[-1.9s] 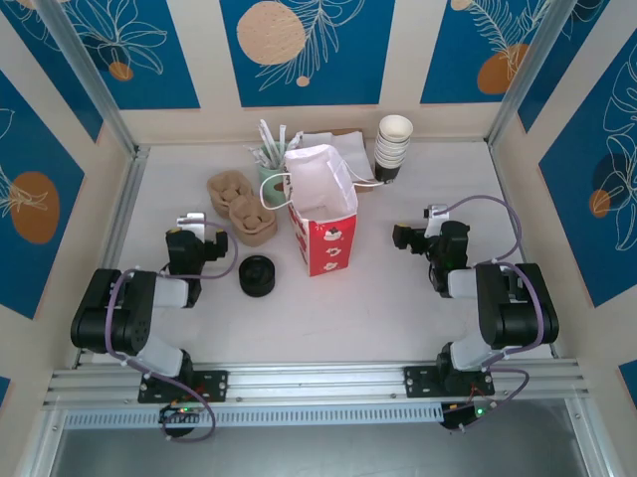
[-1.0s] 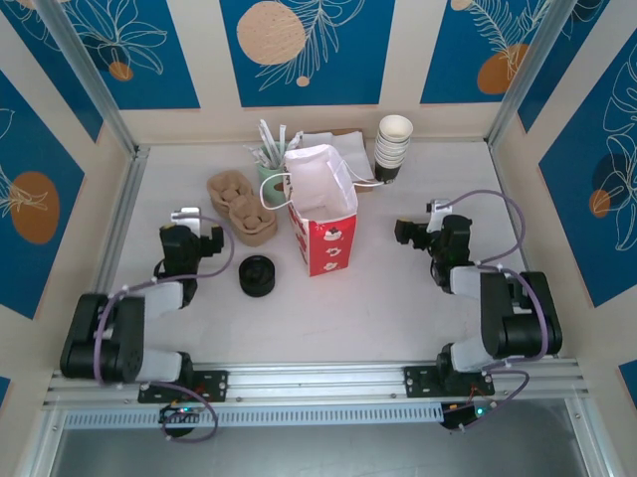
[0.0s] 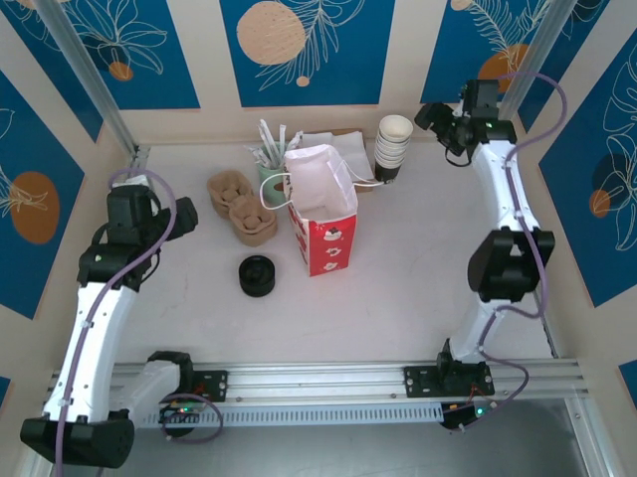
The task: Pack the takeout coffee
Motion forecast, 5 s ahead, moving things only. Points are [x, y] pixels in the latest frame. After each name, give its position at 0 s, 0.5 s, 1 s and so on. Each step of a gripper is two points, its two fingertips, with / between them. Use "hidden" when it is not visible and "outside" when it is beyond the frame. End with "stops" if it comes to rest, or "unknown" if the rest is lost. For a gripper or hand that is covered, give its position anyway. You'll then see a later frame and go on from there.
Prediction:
green paper cup: [392, 136] [392, 136] [392, 136] [392, 136] [392, 131] [394, 122] [406, 94] [423, 131] [398, 239] [366, 289] [342, 300]
robot's left gripper: [144, 221]/[184, 207] [153, 222]/[193, 209] [154, 222]/[194, 210] [155, 223]/[194, 210] [155, 223]/[194, 210] [155, 223]/[194, 211] [147, 217]/[188, 204] [148, 219]/[190, 211] [175, 244]/[210, 237] [196, 269]/[224, 256] [212, 272]/[236, 262]
robot's right gripper: [422, 119]/[444, 136] [409, 119]/[423, 129] [409, 123]/[418, 129] [408, 127]/[415, 131] [408, 124]/[411, 126] [413, 116]/[413, 117] [426, 92]/[427, 92] [453, 112]/[453, 113] [423, 240]/[423, 240] [381, 285]/[381, 285] [357, 290]/[357, 290]

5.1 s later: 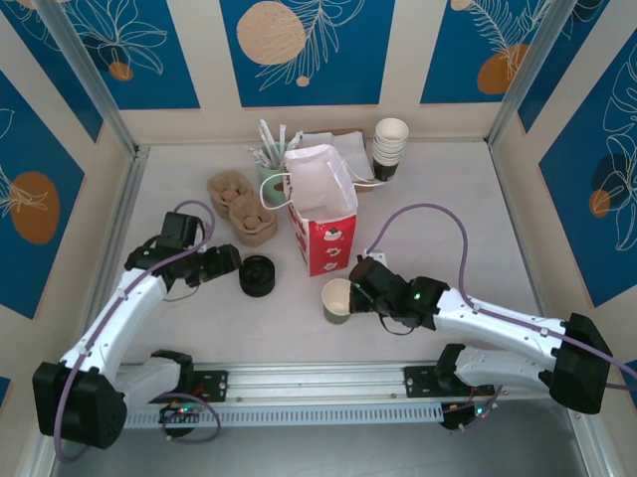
black plastic lid: [257, 272] [257, 272] [257, 272] [257, 272] [259, 270] [259, 265] [265, 262] [290, 268] [315, 274] [327, 274] [355, 267]
robot's left gripper: [213, 272]/[237, 262] [218, 275]/[244, 267] [232, 269]/[250, 267] [239, 268]/[247, 268] [242, 269]/[247, 269] [241, 261]/[246, 261] [239, 264]/[244, 265] [272, 272]/[278, 273] [291, 268]/[296, 269] [301, 268]/[306, 269] [307, 252]/[329, 264]
robot's right gripper: [356, 290]/[357, 290] [341, 289]/[354, 288] [339, 270]/[357, 268] [356, 260]/[374, 259] [357, 259]/[375, 259] [350, 262]/[367, 263] [335, 271]/[351, 272] [322, 272]/[338, 274] [325, 277]/[341, 278] [339, 274]/[341, 274] [367, 269]/[369, 269]

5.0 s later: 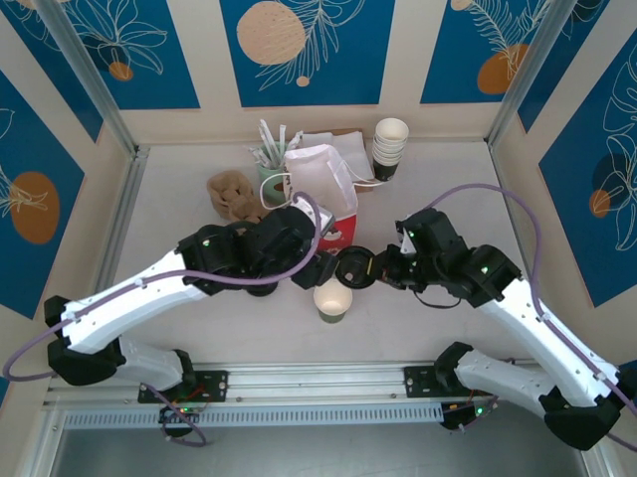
black plastic lid: [355, 267] [365, 277] [363, 281] [359, 281] [359, 281] [359, 281] [358, 282] [345, 271] [328, 269] [323, 287] [329, 291]
robot's left gripper: [309, 248]/[330, 261] [332, 253]/[340, 280] [340, 266]/[341, 295] [342, 273]/[342, 297] [344, 278]/[343, 291] [343, 282]/[343, 287] [342, 279]/[343, 283] [329, 269]/[331, 272] [313, 271]/[315, 272] [311, 286]/[313, 286] [315, 291]/[318, 290]
robot's right gripper: [371, 270]/[373, 270] [381, 280]/[383, 281] [378, 284]/[379, 285] [374, 284]/[375, 285] [373, 285]/[375, 286] [370, 281]/[377, 286] [377, 267]/[392, 277] [393, 262]/[404, 269] [377, 269]/[387, 274] [368, 278]/[377, 284] [360, 283]/[369, 291]

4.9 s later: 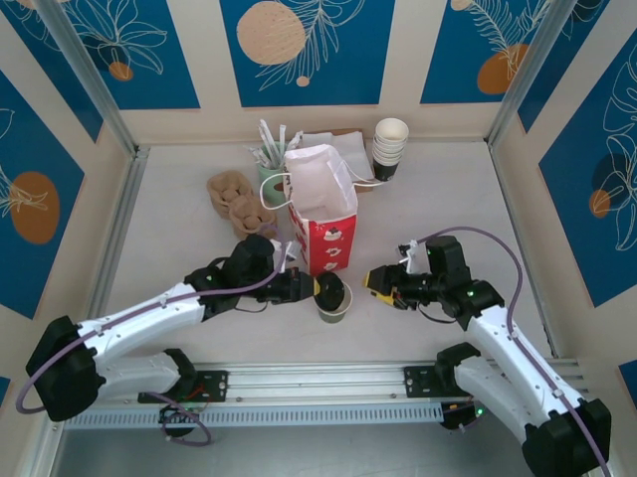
robot's right gripper: [363, 283]/[372, 291] [354, 285]/[364, 293] [350, 285]/[360, 293] [348, 286]/[359, 295] [347, 288]/[358, 296] [347, 288]/[359, 297] [345, 290]/[358, 298] stops

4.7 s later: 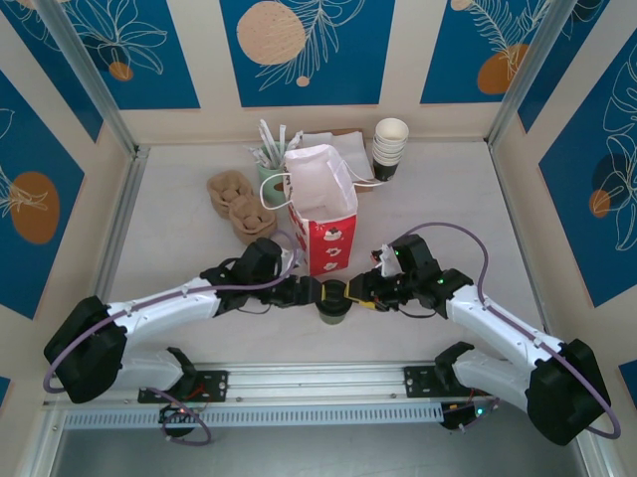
robot's left gripper: [309, 298]/[323, 295] [309, 299]/[323, 297] [310, 299]/[323, 297] [310, 299]/[323, 296] [309, 295]/[323, 293] [306, 295]/[321, 293] [305, 289]/[319, 288] [302, 260]/[319, 261] [262, 218]/[282, 216] [216, 222]/[236, 213] [226, 225]/[239, 215]
robot's right gripper: [347, 294]/[355, 299] [346, 295]/[354, 299] [347, 294]/[354, 298] [347, 293]/[353, 298] [347, 290]/[357, 297] [350, 287]/[362, 296] [350, 284]/[364, 294] [350, 255]/[363, 263] [349, 226]/[360, 228] [342, 223]/[351, 223] [342, 224]/[351, 224]

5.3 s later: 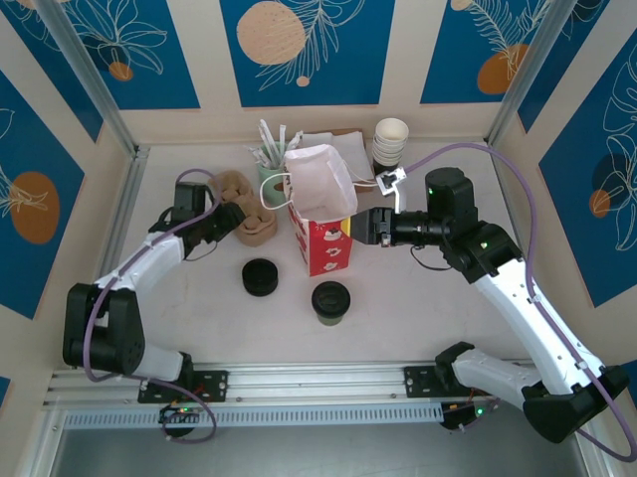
brown pulp cup carrier: [242, 203] [242, 192] [226, 176] [226, 161] [257, 154] [294, 160] [305, 161] [318, 168] [307, 193] [295, 209] [291, 214]
robot's left gripper: [232, 224]/[241, 216] [239, 216]/[241, 215] [223, 195]/[225, 194] [212, 188]/[213, 187] [237, 186]/[238, 186] [269, 191]/[270, 192] [281, 189]/[283, 191] [266, 169]/[280, 184] [294, 177]/[305, 200] [290, 195]/[298, 219] [286, 204]/[292, 227]
robot's right gripper: [342, 225]/[351, 225] [344, 225]/[352, 225] [345, 223]/[352, 223] [334, 213]/[341, 211] [326, 203]/[331, 198] [323, 202]/[326, 196] [326, 200]/[326, 200] [339, 200]/[339, 200] [328, 218]/[328, 218] [316, 233]/[316, 233] [313, 238]/[313, 238]

